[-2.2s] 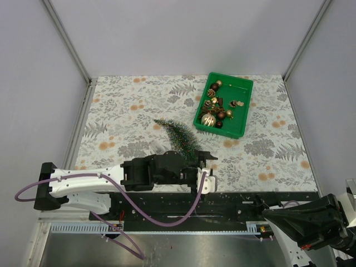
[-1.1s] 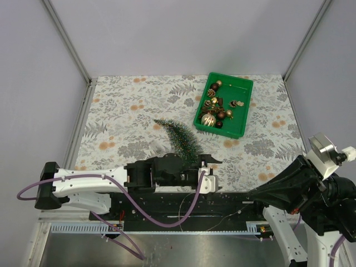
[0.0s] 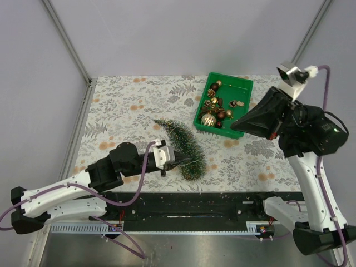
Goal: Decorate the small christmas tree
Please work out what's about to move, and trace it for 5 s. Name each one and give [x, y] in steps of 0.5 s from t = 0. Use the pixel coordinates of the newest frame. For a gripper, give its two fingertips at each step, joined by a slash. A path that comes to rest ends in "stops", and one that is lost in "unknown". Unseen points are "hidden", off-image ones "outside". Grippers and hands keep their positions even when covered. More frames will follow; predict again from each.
thin wire string lights: [188, 164] [173, 157] [165, 145] [160, 140] [159, 138] [158, 137] [158, 136] [160, 143] [161, 148] stops
robot's left gripper: [191, 157]/[191, 157] [177, 153]/[177, 153] [168, 152]/[168, 152] [161, 150]/[161, 150] [158, 146]/[158, 146] [157, 146]/[157, 146] [156, 145]/[156, 145] [154, 143]/[154, 143] stops
robot's right gripper: [232, 126]/[232, 126] [195, 125]/[195, 125] [155, 111]/[155, 111] [138, 109]/[138, 109] [133, 109]/[133, 109] [127, 104]/[127, 104] [139, 98]/[137, 95] [183, 129]/[183, 109] [171, 189]/[176, 170] [161, 199]/[168, 181] [158, 191]/[166, 179]

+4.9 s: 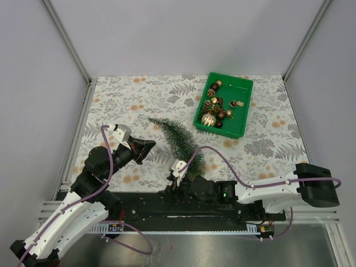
thin wire string lights: [161, 150] [161, 150] [161, 150] [161, 149] [163, 142] [163, 136] [164, 132] [172, 132] [179, 132] [187, 132] [187, 137]
robot's left gripper: [155, 141]/[155, 142] [155, 142]/[156, 142] [155, 141]/[155, 141] [155, 142]/[155, 142] [155, 144]/[155, 144] [155, 144]/[155, 144] [156, 143]/[156, 143] [158, 141]/[160, 142] [158, 144]/[161, 146] [162, 148]/[163, 151] [164, 153]/[165, 156]
robot's right gripper: [158, 192]/[167, 178] [158, 188]/[161, 182] [163, 184]/[163, 184] [161, 172]/[161, 172] [162, 128]/[162, 128] [157, 96]/[157, 96] [168, 83]/[168, 83] [199, 107]/[199, 107] [228, 121]/[228, 121] [244, 142]/[244, 142] [239, 172]/[239, 172]

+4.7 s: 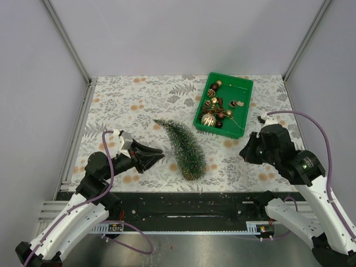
thin wire string lights: [188, 133] [186, 140] [184, 147] [184, 151] [185, 155] [185, 156] [184, 155] [184, 155] [183, 153] stops
robot's left gripper: [163, 151]/[164, 154] [165, 154]/[166, 160] [171, 167]/[169, 182] [181, 176]/[179, 189] [191, 165]/[191, 177] [194, 170]/[193, 176] [194, 172]/[194, 172] [191, 176]/[191, 176] [188, 178]/[188, 178] [182, 176]/[182, 176] [168, 168]/[168, 168]
robot's right gripper: [241, 153]/[241, 153] [232, 183]/[232, 183] [217, 184]/[217, 184] [211, 179]/[211, 179] [211, 178]/[211, 178] [210, 177]/[210, 177] [210, 178]/[210, 178] [216, 171]/[225, 167] [211, 148]/[220, 143] [215, 138]/[215, 138] [229, 169]/[229, 169]

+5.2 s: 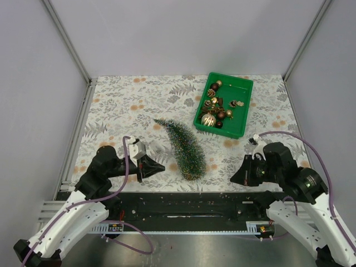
small green Christmas tree: [185, 149] [185, 149] [185, 149] [185, 149] [185, 149] [183, 151] [186, 151] [194, 156] [189, 170] [181, 174] [172, 164]
thin wire string lights: [180, 152] [179, 151] [177, 151] [177, 151] [176, 150] [175, 152] [176, 152] [179, 153] [174, 154] [171, 152] [168, 147]
robot's left gripper: [165, 167]/[165, 167] [155, 152]/[155, 152] [133, 142]/[133, 142] [122, 142]/[122, 142] [118, 144]/[118, 144] [122, 144]/[122, 144] [124, 145]/[124, 145] [122, 140]/[122, 140] [139, 113]/[139, 113] [165, 97]/[166, 98] [174, 90]/[175, 90]
robot's right gripper: [231, 179]/[231, 179] [218, 182]/[218, 182] [211, 179]/[217, 178] [212, 149]/[222, 145] [188, 130]/[200, 119] [161, 142]/[173, 121] [164, 122]/[166, 119] [186, 123]/[186, 123] [172, 145]/[172, 145] [149, 154]/[149, 154] [145, 145]/[145, 145]

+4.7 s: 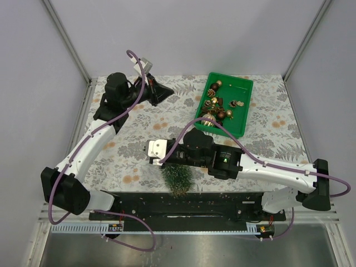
small green Christmas tree: [175, 169] [170, 160] [174, 162] [170, 162] [167, 160] stops
thin wire string lights: [169, 149] [167, 145] [169, 146] [167, 147] [166, 146] [166, 146] [166, 146] [168, 146] [174, 147] [178, 149] [176, 153]
robot's left gripper: [173, 90]/[173, 91] [174, 90]/[175, 90] [174, 90]/[174, 91] [174, 91]/[174, 92] [174, 91]/[174, 91] [176, 92]/[176, 92] [178, 93]/[178, 93] [172, 87]/[180, 99] [146, 92]/[157, 106] [152, 109]/[155, 123] [148, 110]/[150, 123]
robot's right gripper: [144, 148]/[144, 148] [145, 145]/[145, 145] [149, 143]/[149, 143] [149, 149]/[151, 140] [158, 146]/[166, 120] [181, 111]/[196, 94] [175, 103]/[181, 97] [178, 102]/[178, 102] [204, 103]/[204, 103] [224, 111]/[224, 111] [226, 132]/[226, 132]

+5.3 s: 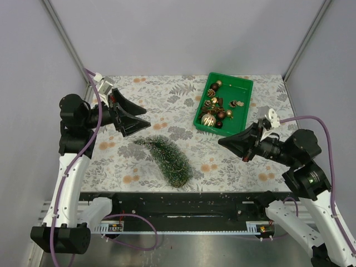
thin wire string lights: [175, 156] [169, 158] [164, 159] stops
robot's left gripper: [146, 110]/[150, 122] [141, 110]/[150, 117] [138, 111]/[149, 116] [137, 111]/[148, 117] [136, 114]/[148, 122] [134, 114]/[147, 121] [129, 115]/[143, 122] [124, 117]/[139, 123] [116, 121]/[132, 124] [118, 126]/[133, 129] [118, 134]/[130, 150]
robot's right gripper: [218, 139]/[218, 139] [180, 164]/[180, 164] [153, 180]/[153, 180] [136, 163]/[137, 160] [128, 173]/[137, 154] [130, 177]/[140, 151] [161, 161]/[174, 133] [181, 153]/[196, 130] [193, 122]/[209, 111] [199, 111]/[215, 107] [199, 117]/[212, 110]

